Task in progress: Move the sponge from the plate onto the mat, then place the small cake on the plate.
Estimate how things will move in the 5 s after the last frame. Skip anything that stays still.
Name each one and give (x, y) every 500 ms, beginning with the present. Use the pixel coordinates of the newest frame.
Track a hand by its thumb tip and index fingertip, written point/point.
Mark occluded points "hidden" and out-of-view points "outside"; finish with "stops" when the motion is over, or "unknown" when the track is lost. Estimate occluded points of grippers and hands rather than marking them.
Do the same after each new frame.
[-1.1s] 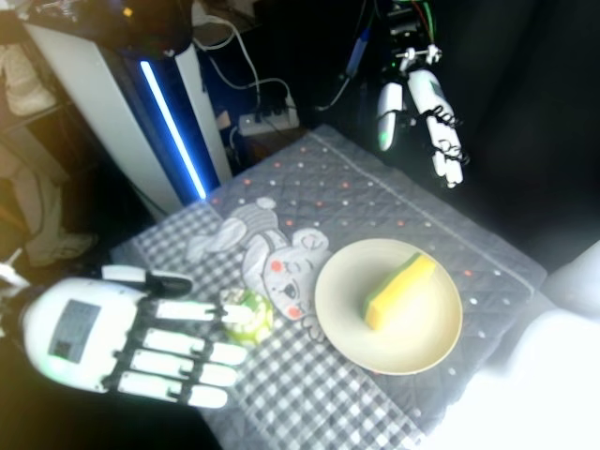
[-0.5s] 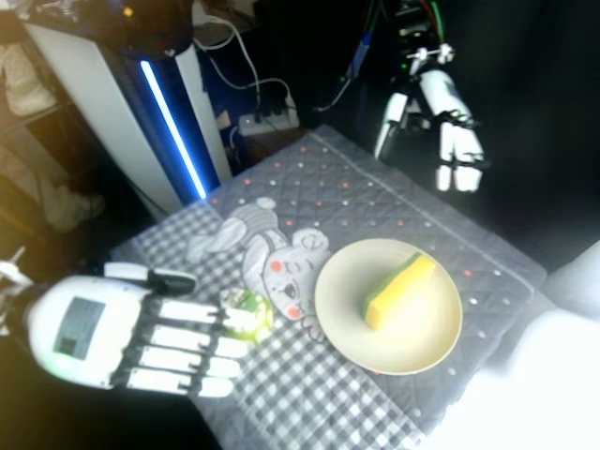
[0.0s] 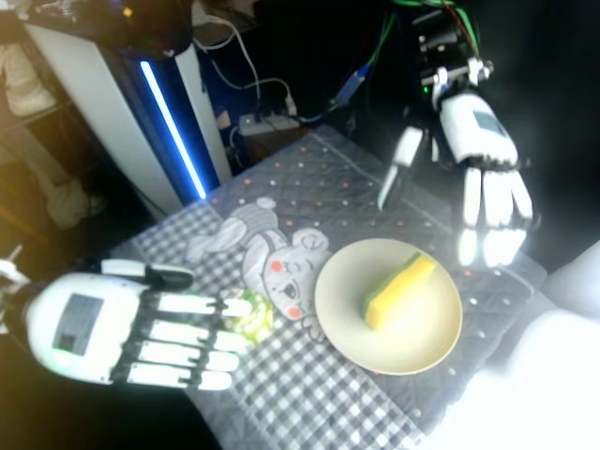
yellow sponge: (399, 292) (400, 292) (401, 292) (380, 258) (353, 214) (336, 188) stops
left robot hand: (191, 278)/(251, 307) (193, 278)/(253, 308) (196, 278)/(255, 308) (193, 272)/(252, 303) (190, 266)/(249, 296) (192, 259)/(252, 287) (203, 252)/(266, 276) (222, 253)/(289, 273) (232, 274)/(297, 293) (235, 300)/(280, 318) (287, 281)/(331, 285)
right robot hand: (381, 208)/(466, 263) (383, 240)/(438, 283) (386, 271)/(411, 303) (366, 243)/(382, 271) (340, 199)/(352, 225) (319, 172)/(337, 204) (310, 167)/(345, 213) (311, 155)/(359, 200) (310, 149)/(371, 191) stops

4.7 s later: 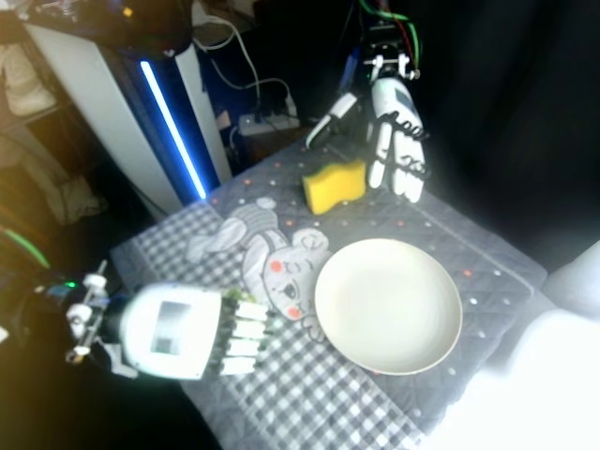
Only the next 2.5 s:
small green and white cake: (243, 314) hidden hidden hidden (447, 306) (440, 294)
left robot hand: (232, 302)/(271, 316) (324, 268)/(371, 264) (401, 272)/(433, 270) (419, 269)/(458, 259) (402, 262)/(454, 269) (301, 240)/(376, 258)
right robot hand: (307, 146)/(374, 187) (308, 147)/(375, 187) (310, 149)/(369, 183) (312, 150)/(371, 185) (314, 149)/(377, 183) (326, 135)/(402, 160)

